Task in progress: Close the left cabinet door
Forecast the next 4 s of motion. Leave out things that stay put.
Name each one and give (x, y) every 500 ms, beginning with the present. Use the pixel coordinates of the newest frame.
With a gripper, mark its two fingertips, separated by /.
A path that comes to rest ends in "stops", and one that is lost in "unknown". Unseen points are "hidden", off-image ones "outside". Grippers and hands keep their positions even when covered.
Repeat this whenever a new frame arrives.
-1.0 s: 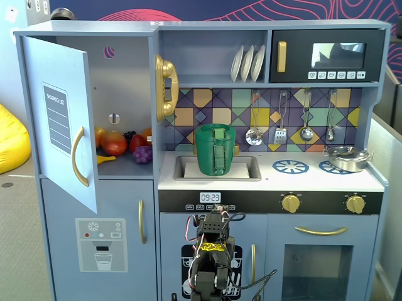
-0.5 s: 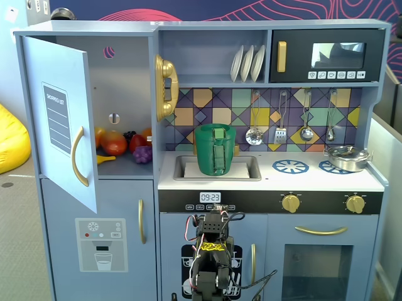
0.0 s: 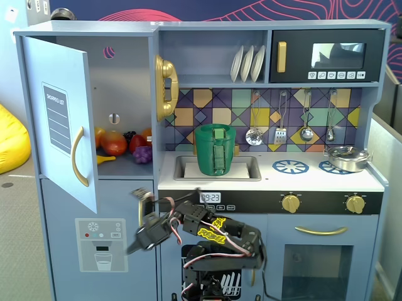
blue cabinet door with shopping list: (61, 120) (61, 120) (61, 120) (71, 115) (82, 110) (90, 105) stops
black robot gripper: (126, 253)/(129, 249) (65, 249)/(68, 238) (33, 218)/(36, 208) (59, 195)/(63, 187) (84, 171)/(90, 165) (108, 160)/(115, 155) (141, 196)/(147, 191) (211, 233)/(217, 233) (211, 241)/(217, 241)

